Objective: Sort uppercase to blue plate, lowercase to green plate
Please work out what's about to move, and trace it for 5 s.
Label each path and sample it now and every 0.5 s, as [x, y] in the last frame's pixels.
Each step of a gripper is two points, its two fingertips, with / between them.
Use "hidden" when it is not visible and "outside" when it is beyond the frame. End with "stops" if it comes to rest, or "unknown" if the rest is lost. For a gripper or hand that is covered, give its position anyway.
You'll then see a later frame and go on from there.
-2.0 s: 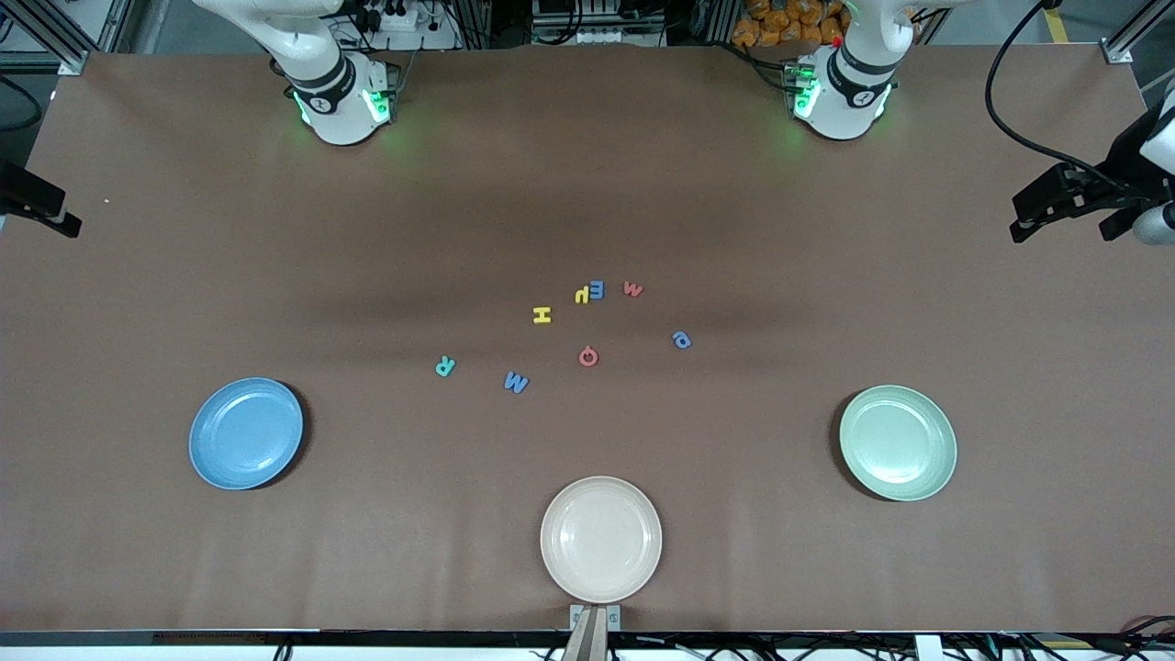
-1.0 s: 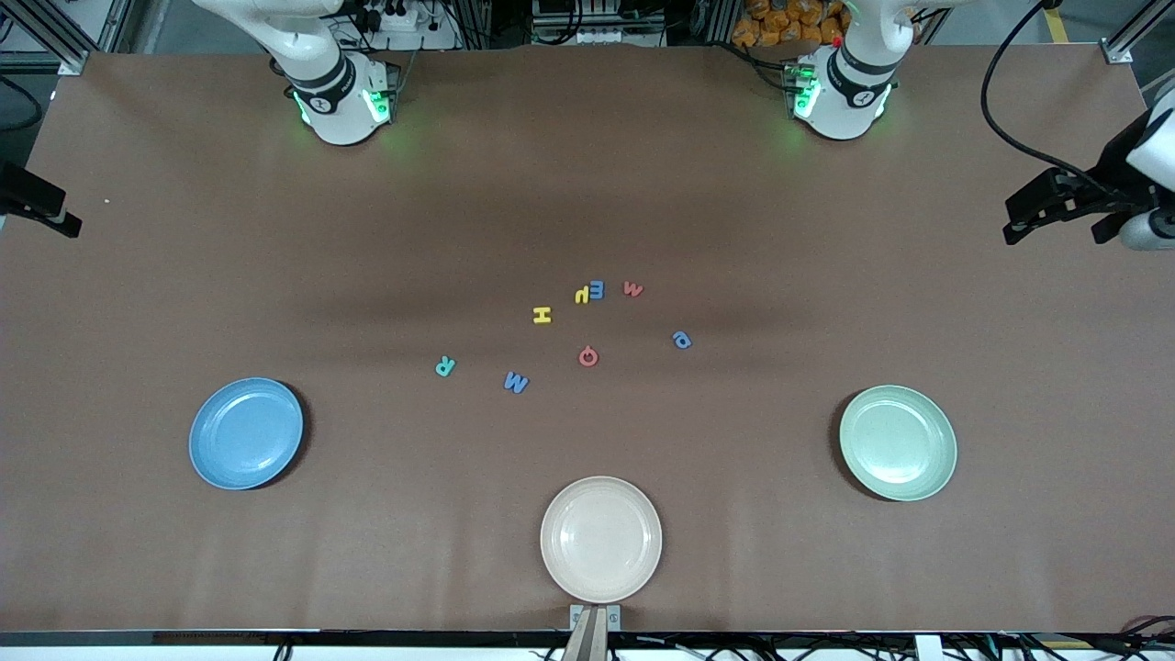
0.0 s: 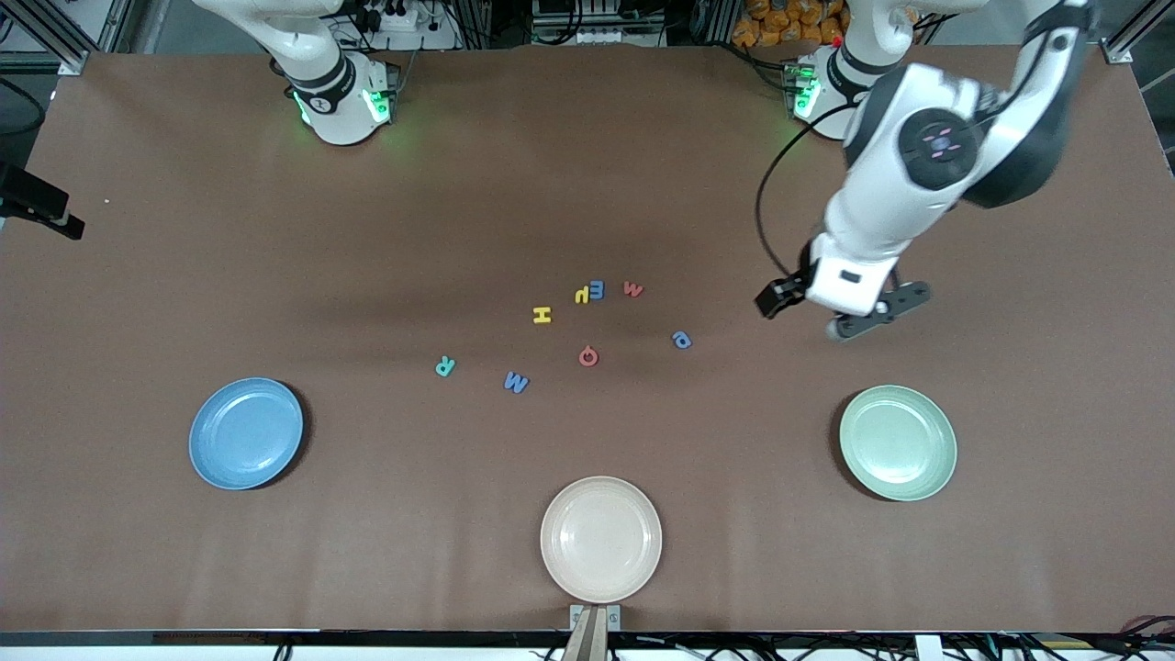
robot's left gripper: [773, 313]/[825, 289] [697, 326]/[738, 299] [679, 339]/[716, 313] [661, 352]/[696, 330] [668, 348]/[701, 331] [667, 348]/[696, 333] [667, 348]/[688, 337] [673, 352]/[684, 346] [757, 394]/[770, 388] [890, 403]/[905, 400] [902, 408]/[917, 406]
robot's right gripper: [2, 236]/[82, 234] [28, 249]/[105, 246] [99, 302]/[172, 294] [218, 387]/[277, 377] [273, 401]/[328, 389] [388, 392]/[440, 400] [449, 386]/[493, 410] [485, 384]/[523, 412] [494, 383]/[533, 407] [493, 382]/[533, 405] [498, 376]/[538, 397]

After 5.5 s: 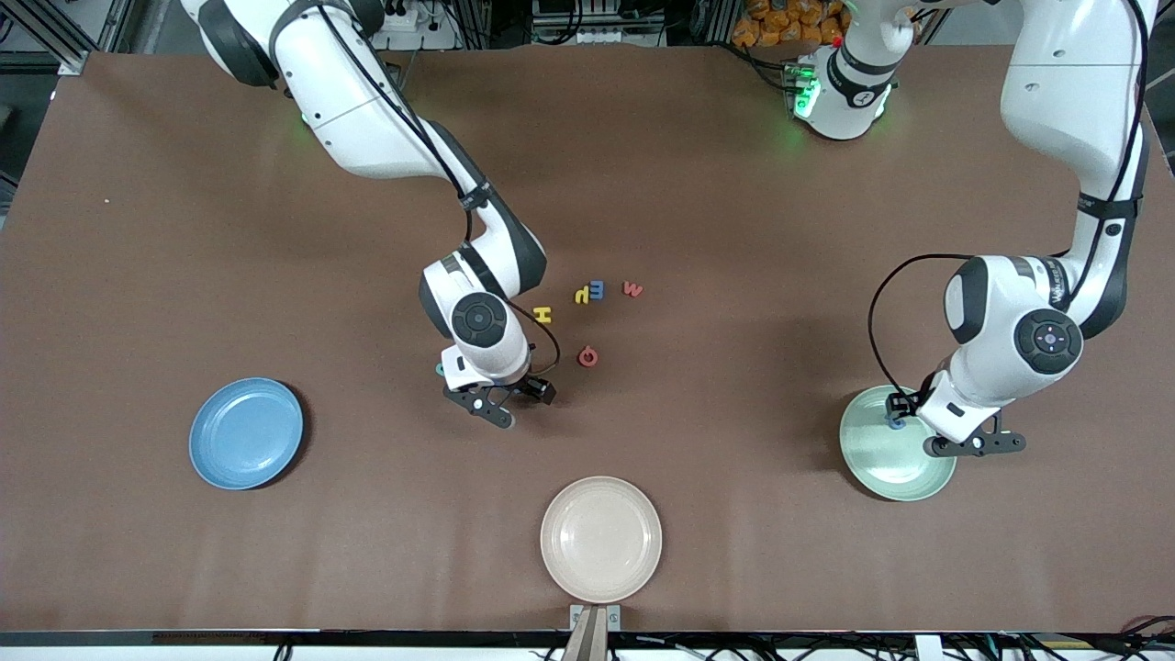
robot's left gripper: [897, 417]/[928, 414] [839, 395]/[891, 381] [713, 357]/[757, 329] [643, 321]/[676, 284] [616, 309]/[642, 271] [621, 301]/[645, 265] [618, 302]/[642, 268] [622, 303]/[642, 273] [625, 300]/[635, 285] [639, 318]/[646, 308] [711, 355]/[720, 344]
robot's right gripper: [498, 374]/[538, 396] [498, 373]/[538, 395] [507, 377]/[531, 389] [492, 382]/[511, 392] [364, 413]/[386, 419] [260, 423]/[283, 423] [217, 417]/[250, 415] [227, 417]/[277, 415] [288, 411]/[338, 416] [370, 393]/[418, 404] [418, 380]/[466, 393]

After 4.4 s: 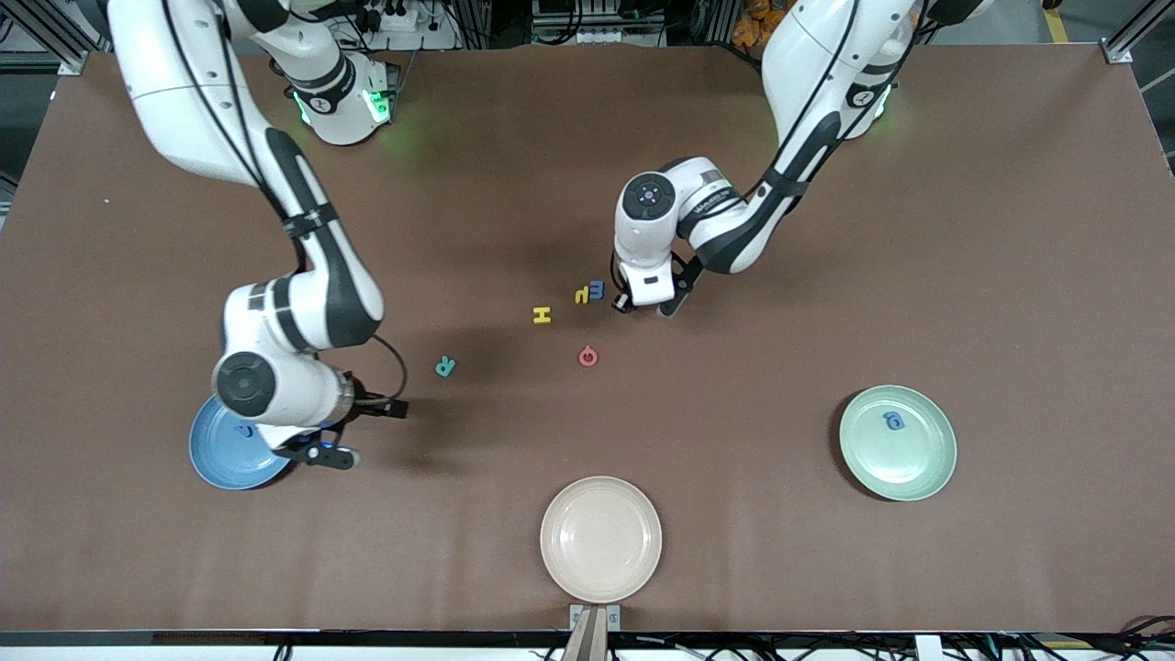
robot's left gripper: [631, 305]/[637, 295] [687, 348]/[695, 337] [773, 371]/[784, 361] [855, 384]/[869, 377] [929, 382]/[944, 378] [922, 394]/[938, 392] [920, 409]/[936, 407] [915, 412]/[930, 410] [897, 414]/[941, 409] [879, 417]/[930, 406] [843, 419]/[892, 403]
robot's right gripper: [348, 399]/[397, 408] [398, 384]/[446, 398] [468, 368]/[518, 376] [538, 355]/[587, 362] [562, 355]/[609, 358] [560, 360]/[607, 363] [563, 361]/[610, 364] [565, 360]/[612, 363] [566, 359]/[612, 362] [577, 362]/[605, 364] [581, 365]/[598, 366]

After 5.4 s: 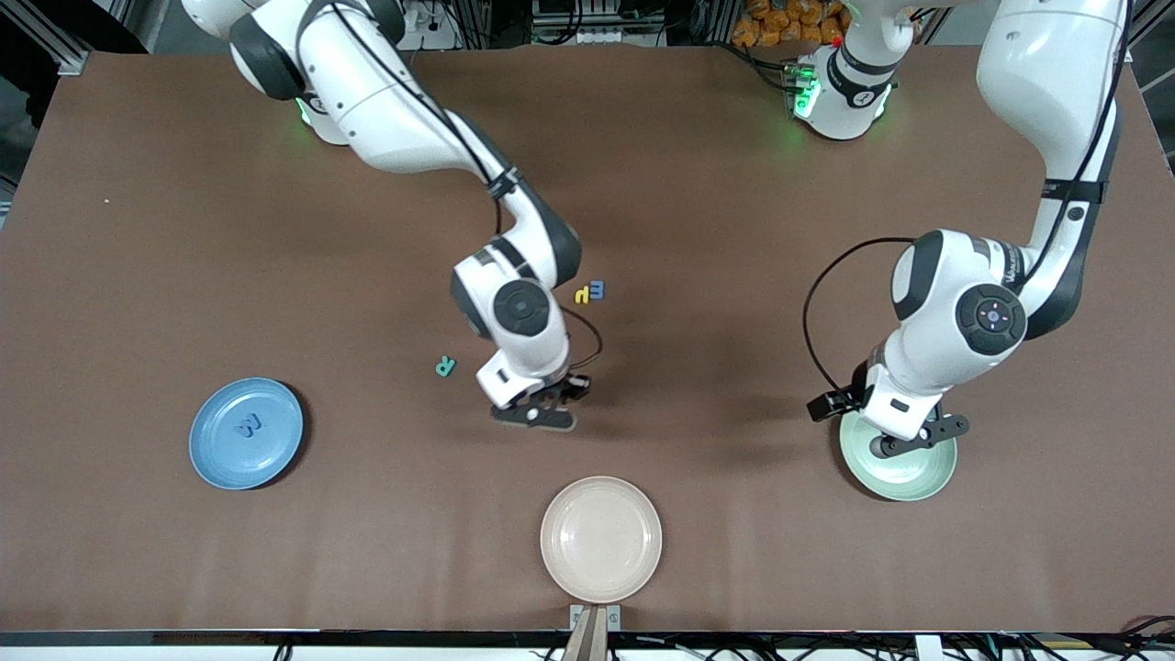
robot's left gripper: [818, 417]/[867, 401] [728, 380]/[776, 360] [646, 326]/[699, 321] [597, 288]/[648, 294] [590, 289]/[640, 296] [579, 279]/[624, 288] [590, 285]/[630, 296] [580, 280]/[618, 290] [573, 276]/[609, 286] stops
robot's right gripper: [541, 398]/[559, 400] [429, 442]/[448, 442] [305, 461]/[324, 456] [242, 460]/[263, 452] [231, 463]/[280, 442] [251, 455]/[301, 437] [268, 443]/[318, 428] [309, 413]/[359, 406] [351, 394]/[400, 402] [382, 380]/[427, 397] [409, 374]/[450, 395]

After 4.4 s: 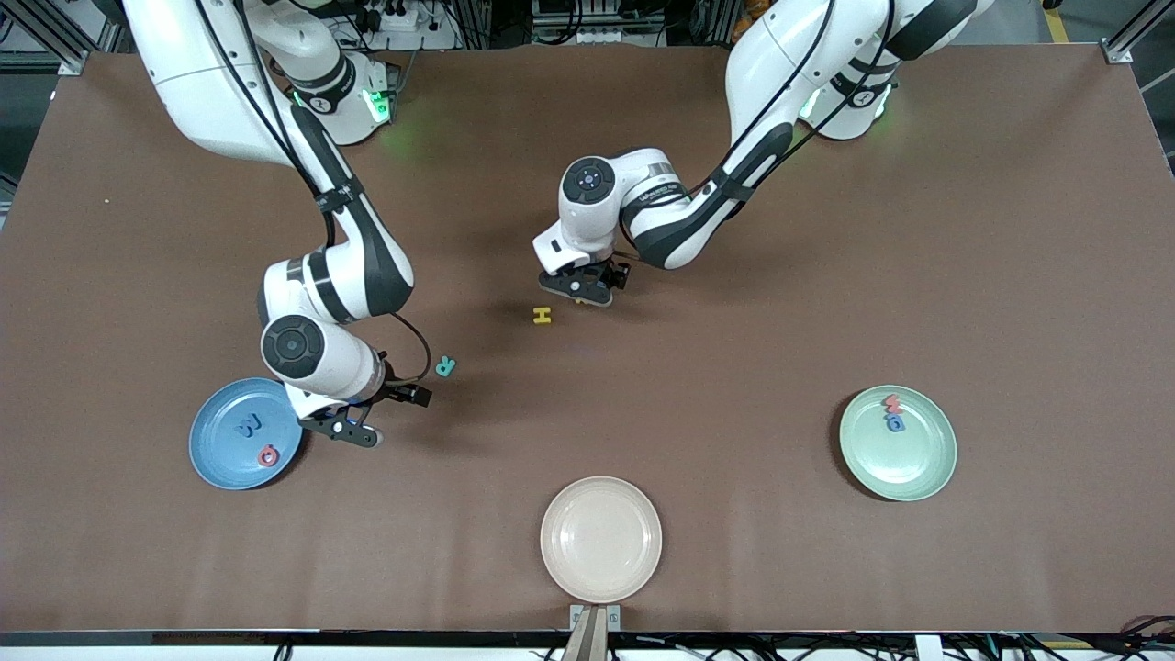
yellow lowercase letter h: [582, 294] [582, 294] [582, 294] hidden hidden hidden hidden hidden hidden [580, 314] [582, 318]
robot's left gripper: [571, 278]/[606, 288] [572, 278]/[606, 287] [576, 279]/[608, 289] [577, 287]/[608, 296] [577, 287]/[607, 295] [580, 289]/[605, 296] [585, 291]/[600, 296] [585, 293]/[600, 298] [586, 303]/[601, 307] stops
robot's right gripper: [373, 383]/[419, 398] [399, 376]/[440, 396] [425, 368]/[465, 388] [434, 360]/[472, 382] [429, 361]/[468, 383] [429, 360]/[467, 381] [441, 367]/[459, 377] [444, 369]/[456, 376] [372, 395]/[386, 400] [287, 418]/[302, 419] [240, 421]/[266, 419]

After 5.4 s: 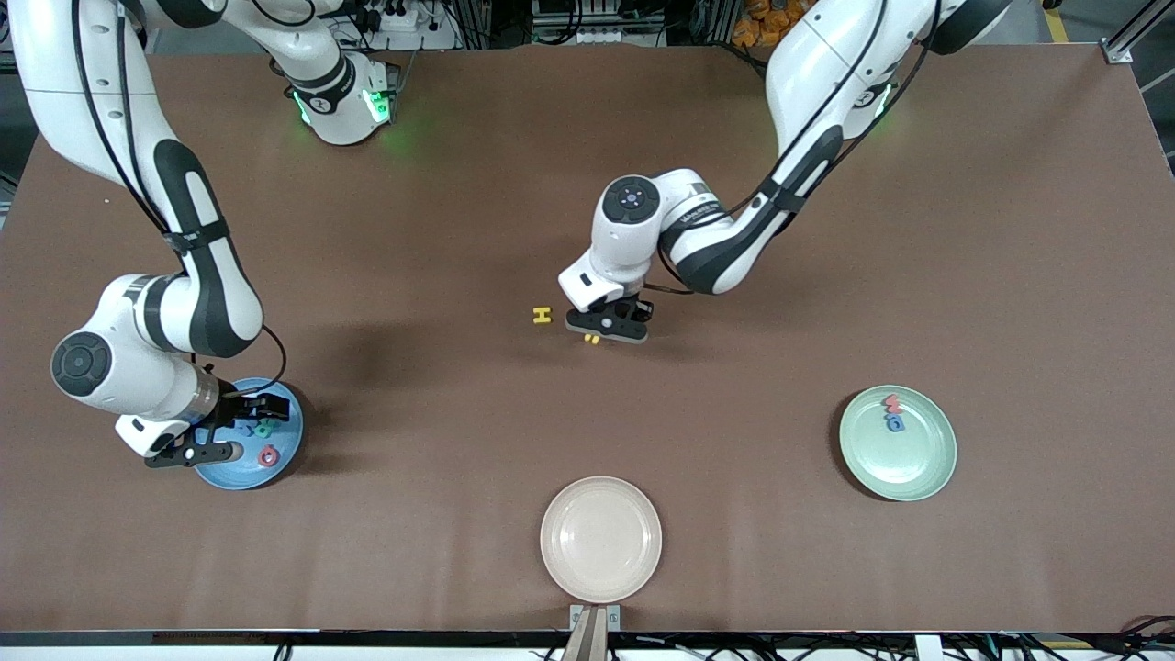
yellow lowercase letter h: [591, 334] [641, 373] [725, 403] [806, 413] [871, 404] [889, 404] [890, 411] [857, 426] stops
robot's left gripper: [598, 326]/[614, 329] [637, 363]/[656, 364] [736, 397]/[755, 400] [813, 399]/[832, 405] [883, 398]/[902, 406] [900, 398]/[918, 406] [899, 405]/[918, 414] [900, 412]/[941, 430] [899, 401]/[957, 421] [894, 339]/[965, 357] [925, 302]/[1002, 317]
robot's right gripper: [234, 422]/[284, 416] [261, 419]/[311, 414] [297, 415]/[348, 411] [354, 403]/[405, 397] [461, 359]/[510, 351] [510, 334]/[556, 327] [521, 317]/[566, 313] stops

